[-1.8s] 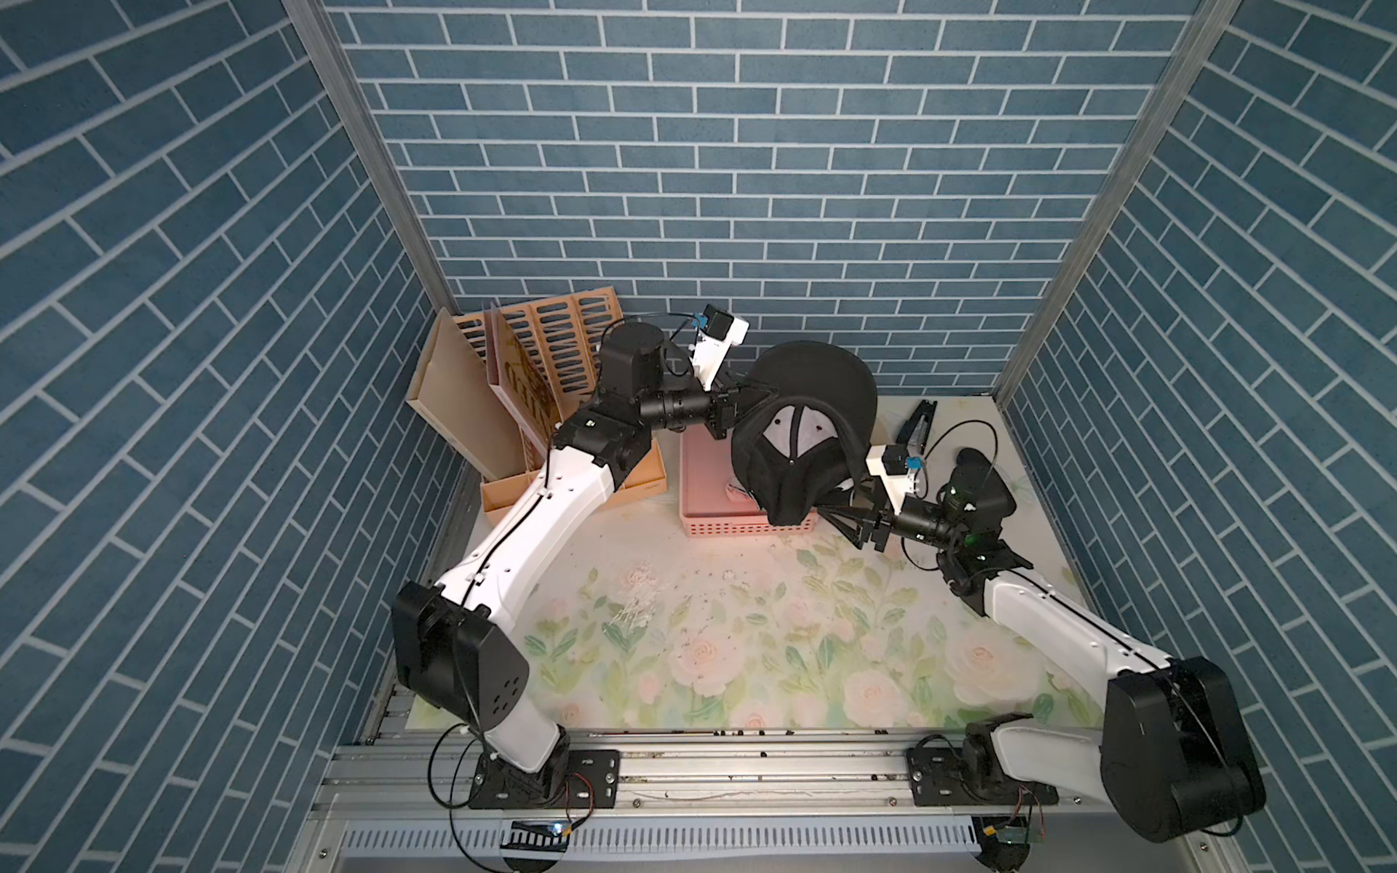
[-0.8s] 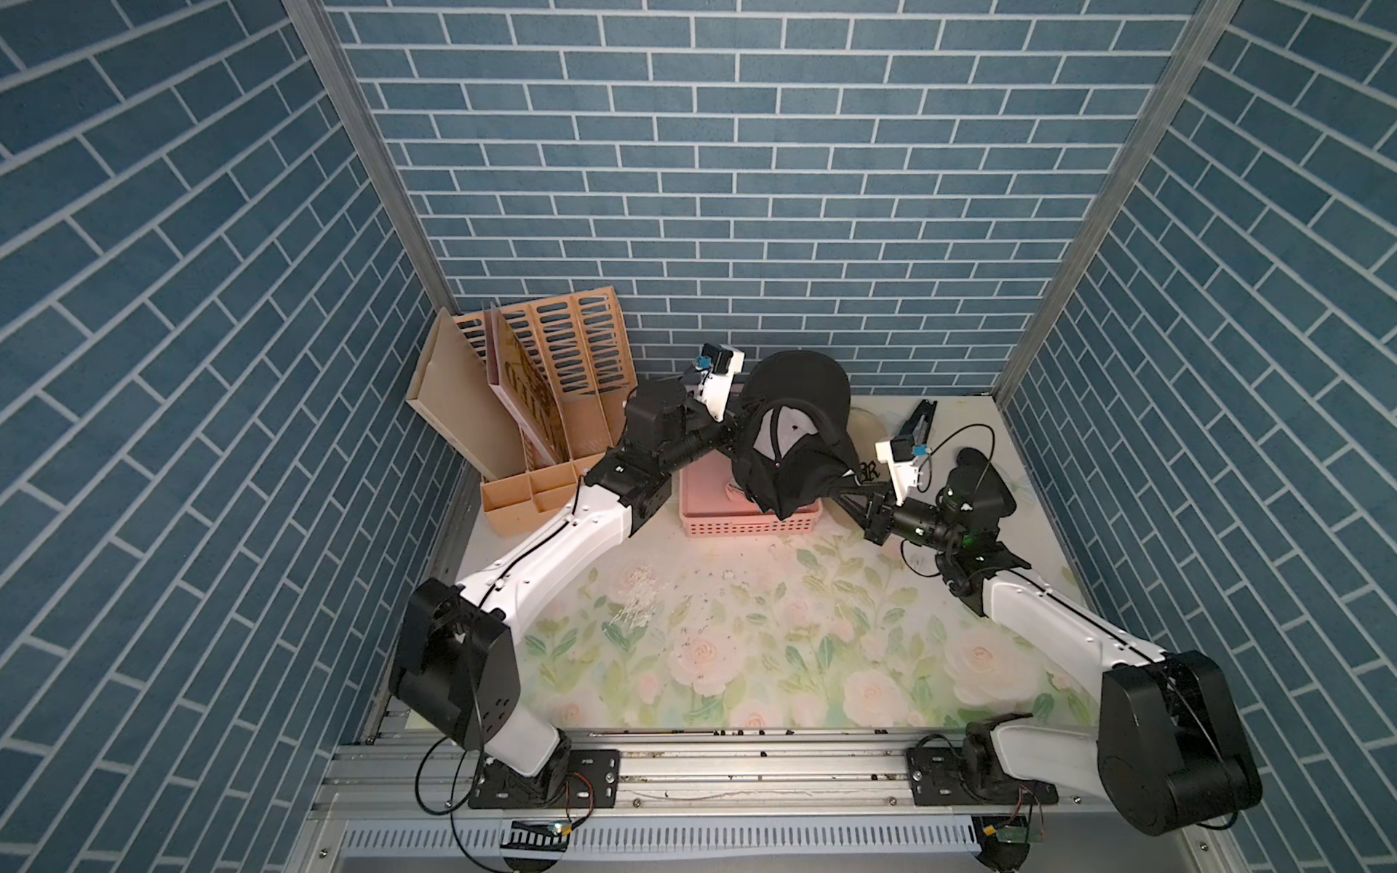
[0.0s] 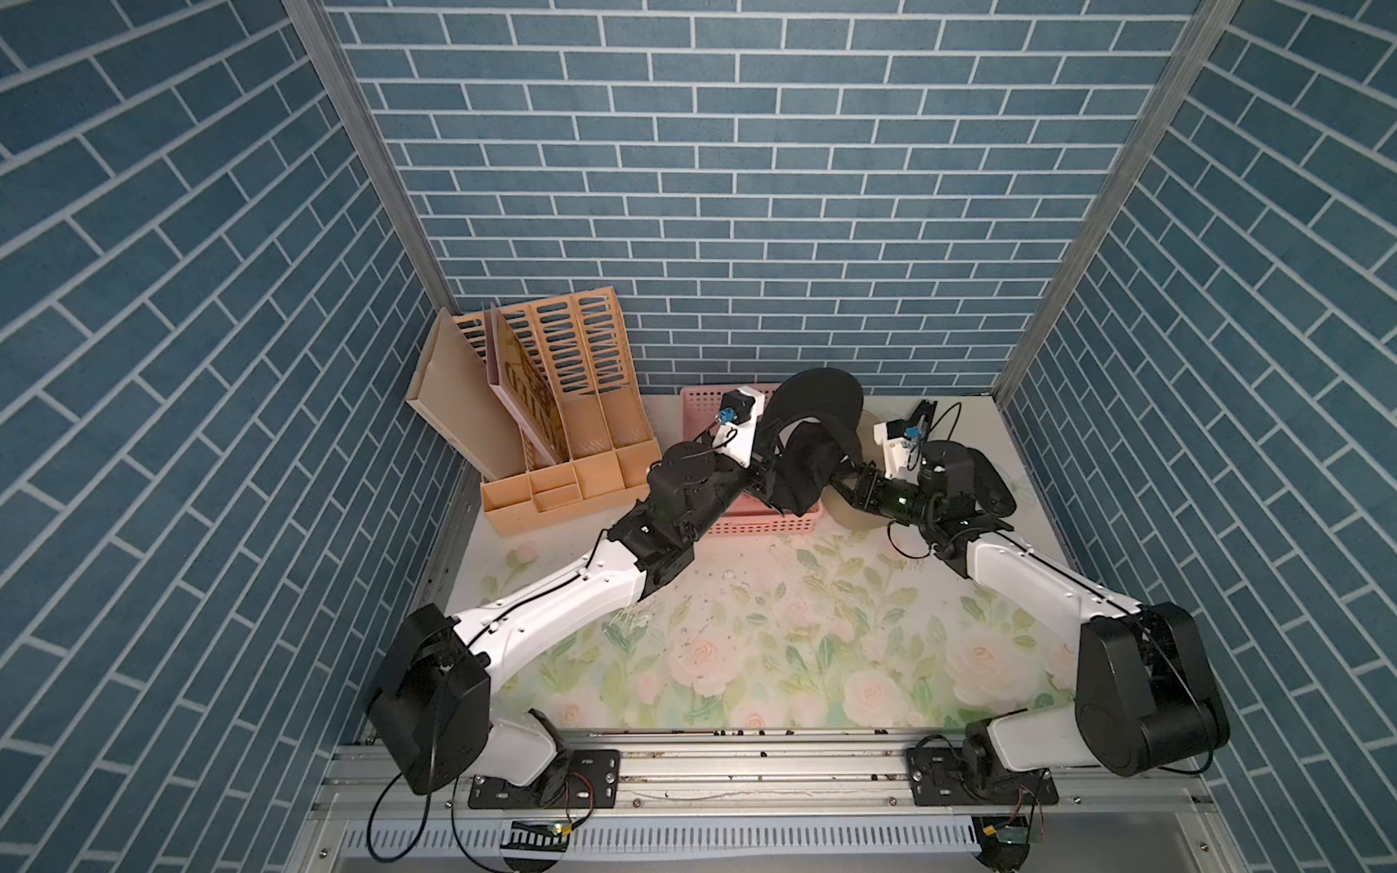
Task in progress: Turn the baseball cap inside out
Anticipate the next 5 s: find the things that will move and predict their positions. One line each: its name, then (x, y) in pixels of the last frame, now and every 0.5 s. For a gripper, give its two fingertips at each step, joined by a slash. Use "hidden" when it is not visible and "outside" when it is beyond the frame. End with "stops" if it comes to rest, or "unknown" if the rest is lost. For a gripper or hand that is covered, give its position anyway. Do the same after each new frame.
black baseball cap: (808, 439) (801, 426) (795, 413) (755, 371) (740, 380) (740, 378) (734, 384) (752, 396) (756, 422) stops
robot's left gripper: (775, 420)/(778, 421) (770, 407)/(773, 408) (767, 397)/(770, 398) (724, 370)/(728, 369) (713, 380)/(716, 379) (713, 381)/(715, 379) (703, 389)/(706, 387) (722, 381)/(725, 381) (733, 397)/(736, 398) (742, 397)/(745, 398) (723, 402)/(726, 403)
robot's right gripper: (827, 476)/(833, 479) (851, 486)/(855, 486) (781, 470)/(781, 470) (765, 464)/(786, 455) (740, 470)/(782, 455) (738, 448)/(782, 438) (767, 440)/(771, 438) (732, 489)/(736, 483) (777, 517)/(791, 493) (767, 476)/(768, 476) (740, 468)/(764, 457)

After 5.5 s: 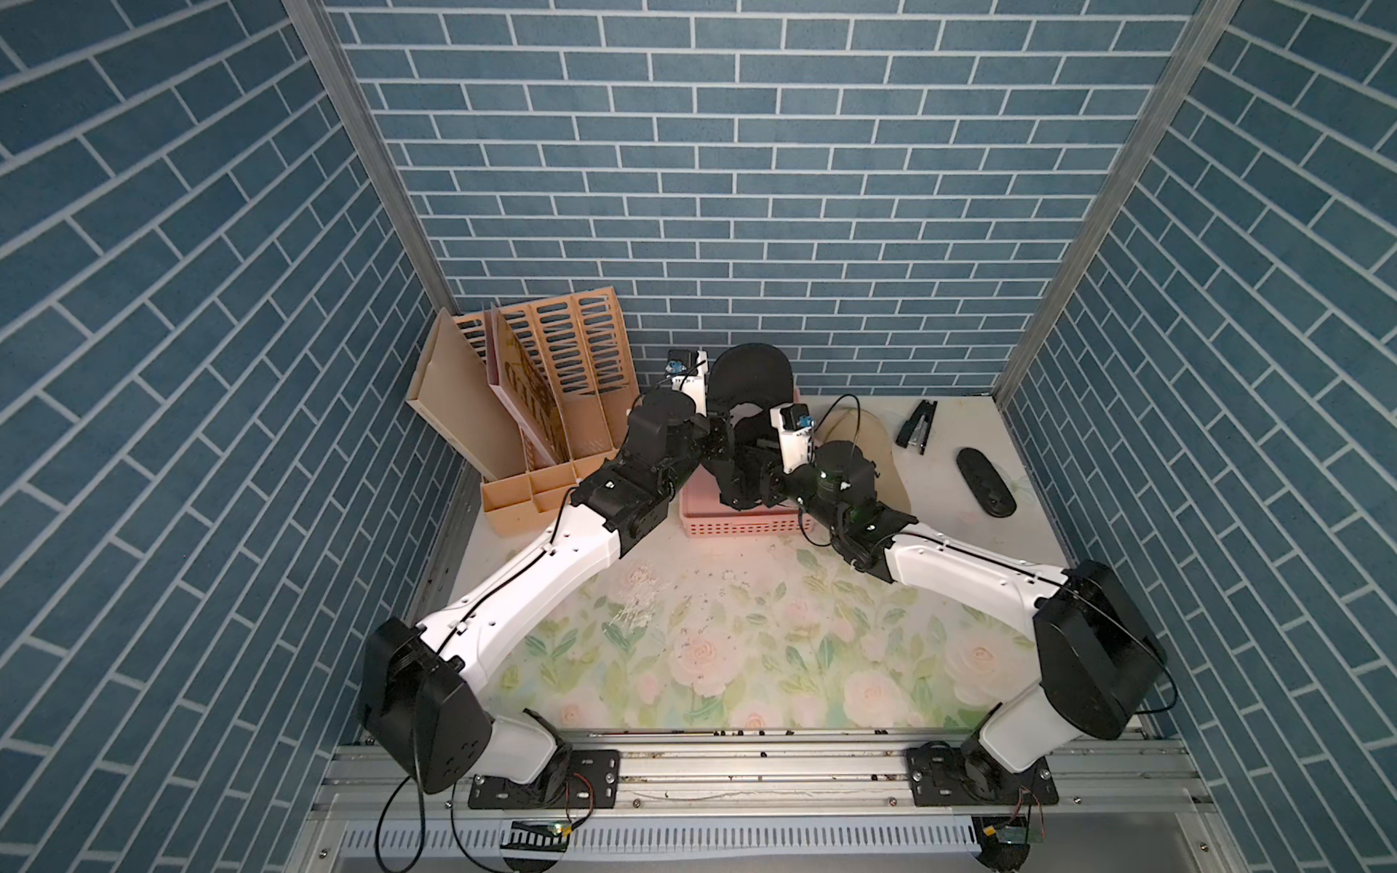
robot's left gripper: (721, 401)/(724, 401) (723, 401)/(726, 401) (728, 400)/(731, 400) (747, 410)/(750, 410) (729, 418)/(732, 418) (732, 416)/(735, 416) (746, 419)/(749, 420) (743, 419)/(746, 419) (733, 420)/(736, 420) stops
robot's right gripper: (742, 450)/(755, 445) (704, 474)/(724, 465) (791, 421)/(800, 420) (764, 441)/(765, 441) (760, 441)/(783, 443) (743, 426)/(769, 426) (760, 413)/(771, 415) (731, 429)/(751, 429) (716, 463)/(737, 453) (771, 432)/(795, 428) (754, 464)/(767, 459)

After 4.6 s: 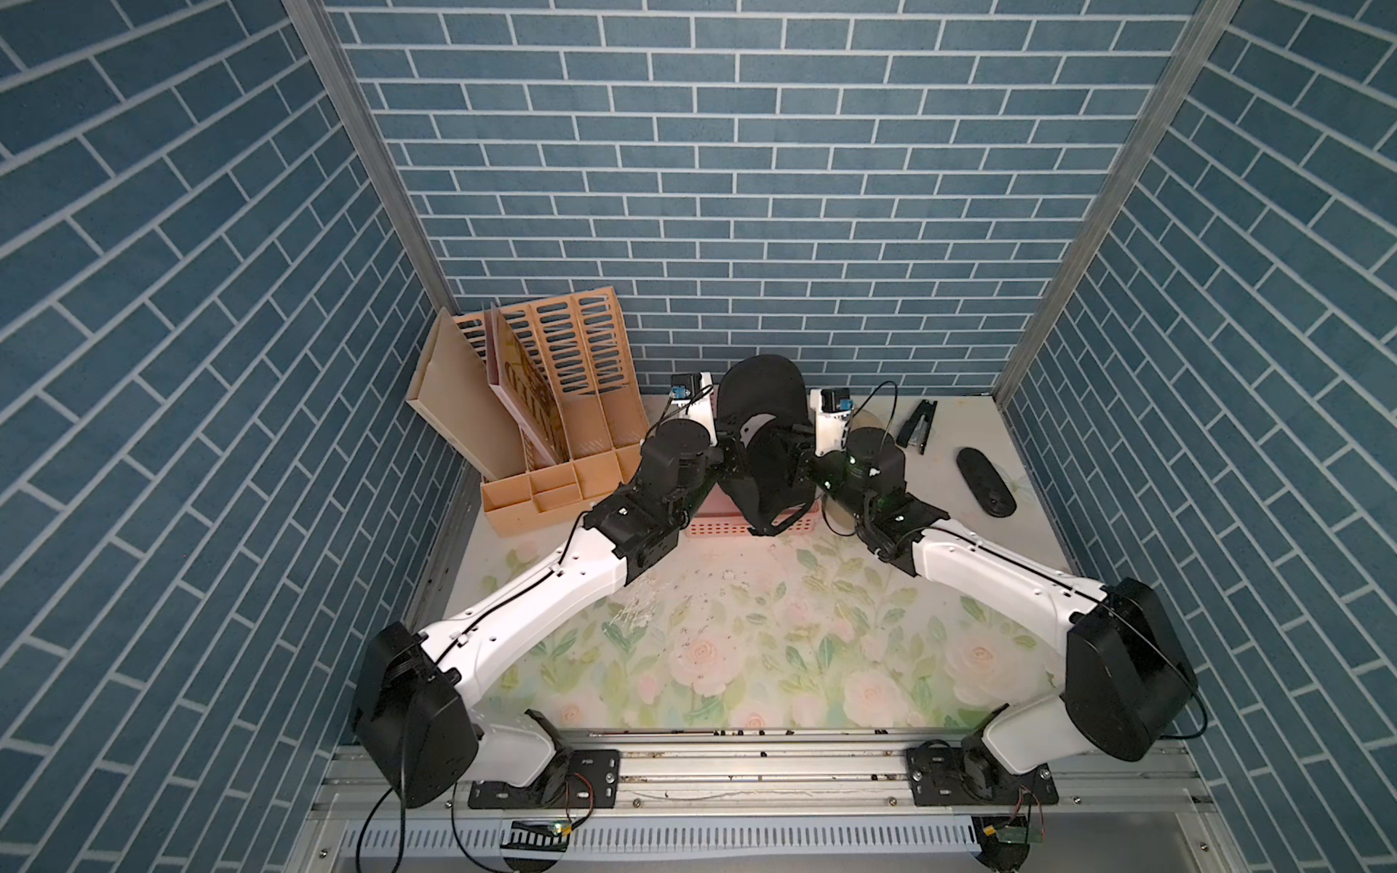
robot's right gripper: (771, 432)/(792, 428) (750, 463)/(762, 460) (742, 482)/(753, 481) (770, 441)/(778, 440) (730, 475)/(735, 474) (765, 450)/(768, 449) (777, 437)/(778, 437) (761, 449)/(762, 449) (772, 424)/(773, 424) (777, 448)/(778, 448) (758, 441)/(758, 441)

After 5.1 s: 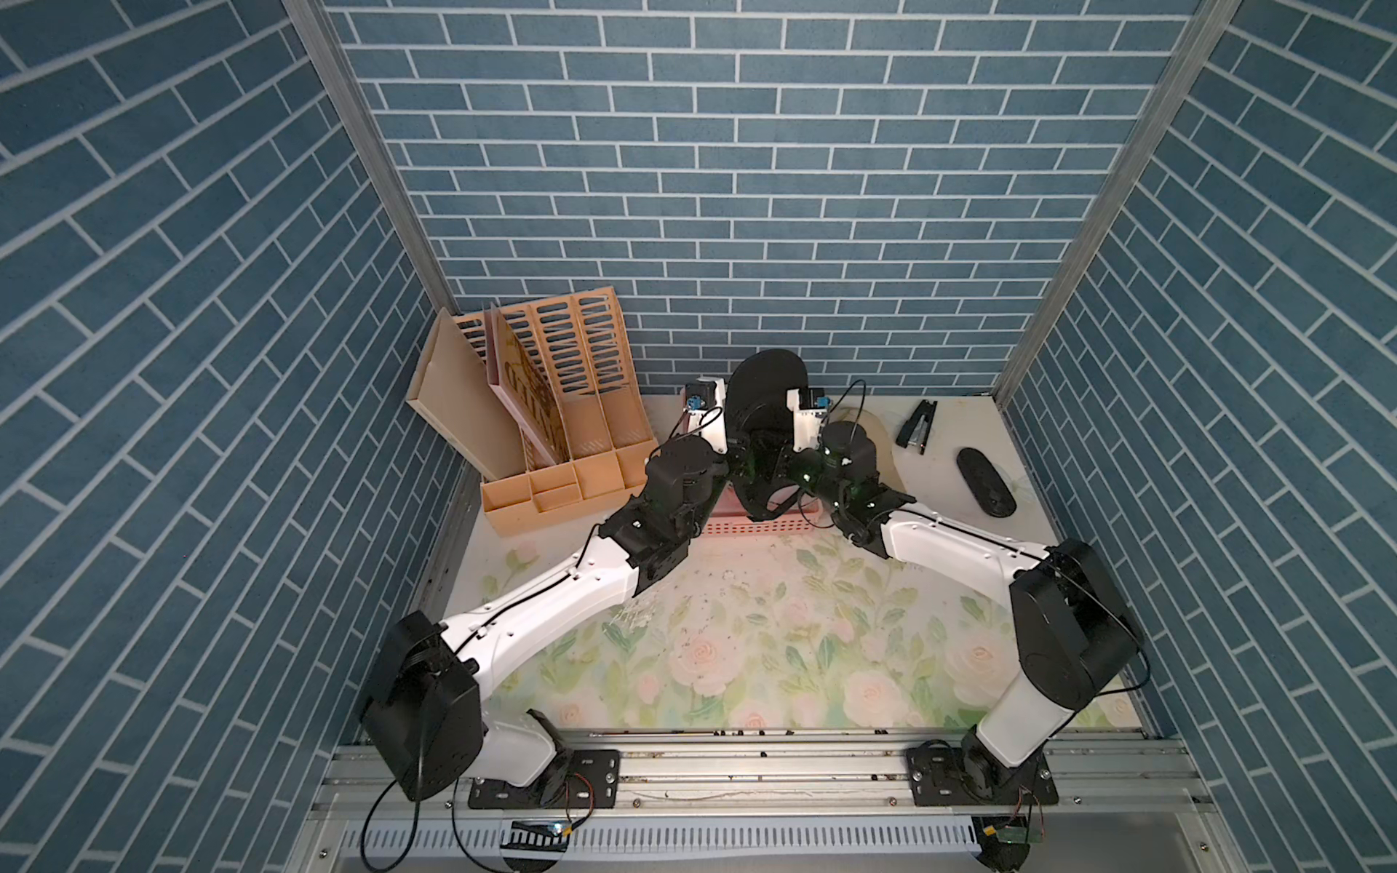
black baseball cap: (766, 432) (762, 430) (763, 433) (768, 440) (757, 437) (748, 437) (753, 444) (753, 445) (751, 447) (788, 443) (891, 421)
robot's left gripper: (738, 413)/(740, 413) (734, 408)/(737, 409) (733, 411)/(736, 411) (738, 421)/(741, 422) (772, 428)/(774, 430) (771, 441)/(773, 443) (785, 458)/(786, 460) (787, 462)/(788, 463) (786, 468)/(787, 469) (768, 460)/(793, 489) (739, 442)/(795, 476)
robot's right gripper: (751, 436)/(752, 436) (704, 460)/(705, 460) (739, 465)/(742, 464) (799, 449)/(826, 444) (843, 474)/(869, 479) (850, 431)/(861, 444) (845, 416)/(853, 430) (836, 416)/(846, 433) (815, 420)/(819, 429) (817, 426)/(817, 427) (940, 431)/(941, 432)

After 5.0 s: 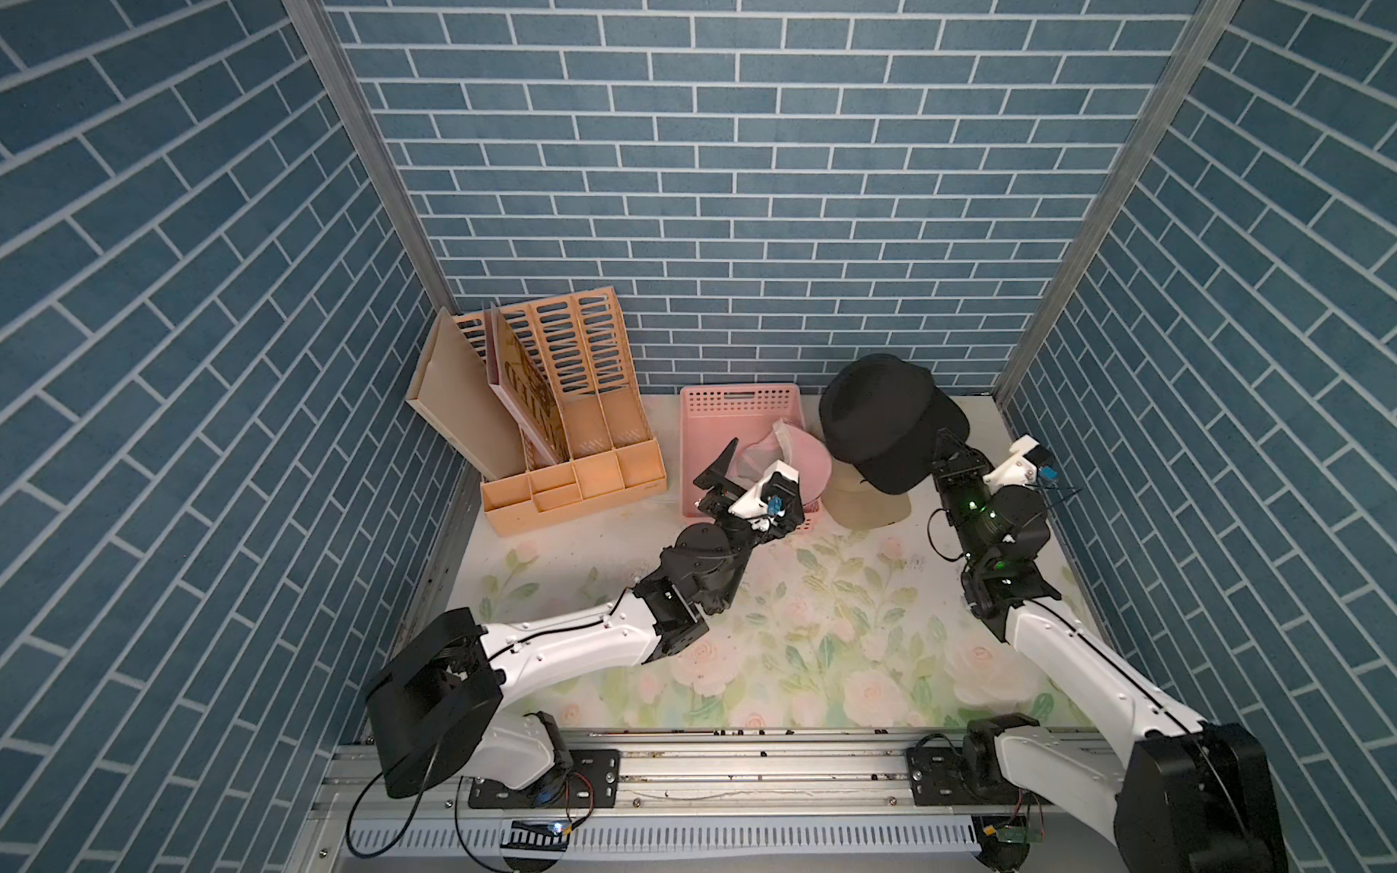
black baseball cap: (891, 421) (978, 469) (970, 475) (962, 481) (959, 492) (958, 503) (956, 515) (951, 520) stops
robot's left gripper: (739, 442)/(795, 476) (707, 445)/(771, 461) (695, 451)/(758, 461) (699, 453)/(761, 463) (701, 451)/(763, 461) (700, 450)/(762, 460) (702, 441)/(764, 450) (683, 416)/(745, 420) (674, 406)/(731, 410) (669, 409)/(725, 415) (660, 416)/(716, 422)
robot's right gripper: (940, 431)/(941, 432) (1024, 494)/(1024, 495) (1012, 514)/(1012, 515) (1005, 509)/(1005, 510) (1000, 516)/(1000, 518) (1000, 536)/(999, 541) (976, 533)/(976, 568) (920, 547)/(944, 587) (938, 509)/(971, 544) (859, 462)/(891, 482) (814, 466)/(841, 476)

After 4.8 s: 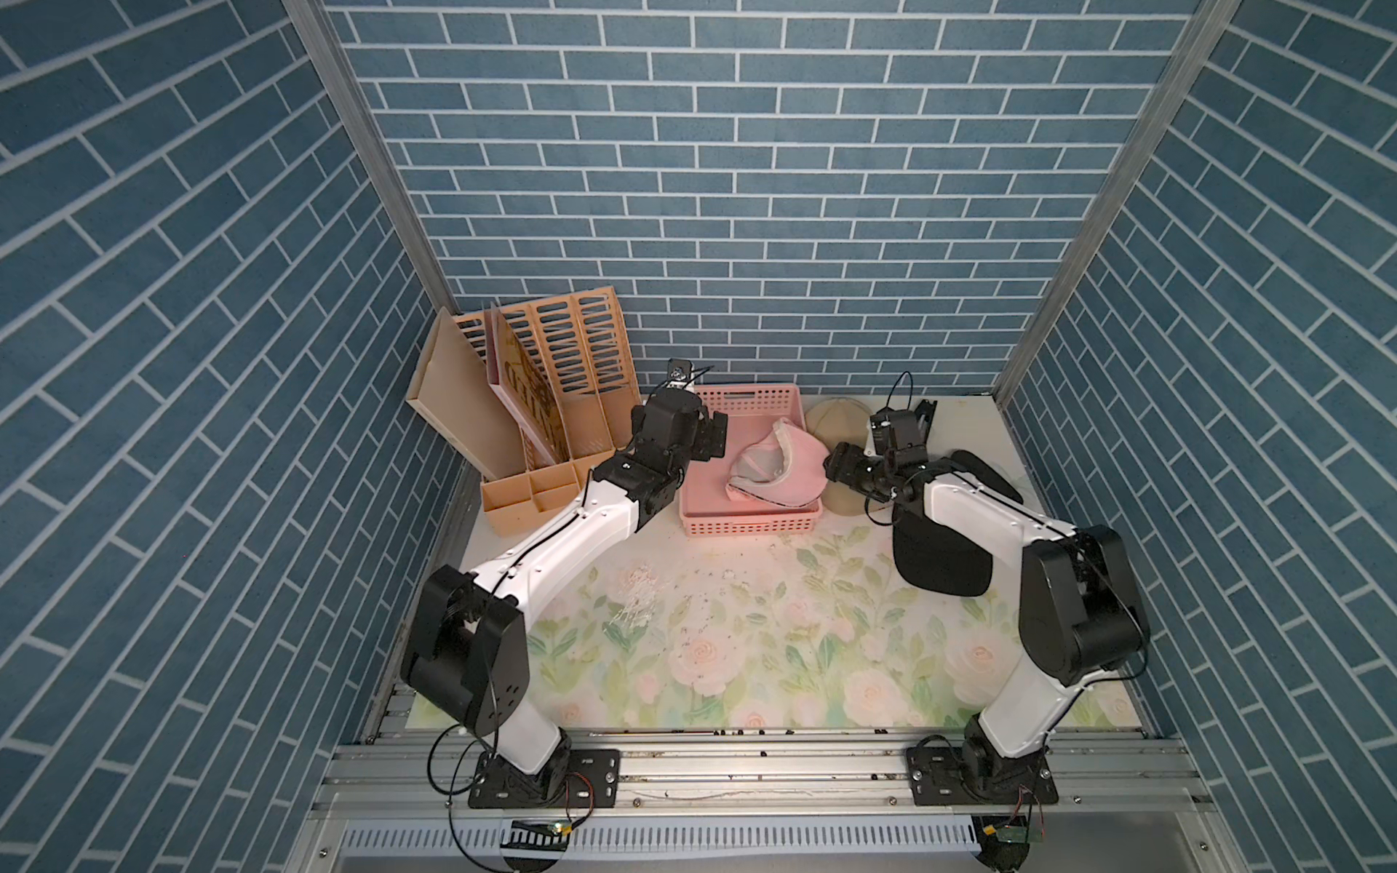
pink baseball cap: (781, 467) (775, 461) (773, 434) (770, 431) (768, 428) (763, 432) (734, 441) (744, 429) (750, 426) (739, 418) (721, 408)
robot's left gripper: (659, 410)/(715, 415) (666, 425)/(722, 431) (708, 436)/(756, 459) (743, 434)/(784, 470) (740, 442)/(769, 469) (761, 460)/(763, 462) (723, 442)/(726, 443) (725, 421)/(728, 422) (728, 419)/(731, 421) (710, 400)/(713, 401) (683, 391)/(686, 390)
robot's right gripper: (825, 462)/(855, 476) (809, 464)/(816, 466) (805, 432)/(807, 433) (788, 417)/(790, 418) (779, 427)/(781, 427) (779, 425)/(783, 427) (817, 396)/(837, 405) (764, 435)/(789, 439) (774, 431)/(777, 432) (769, 452)/(778, 454) (785, 436)/(813, 433)

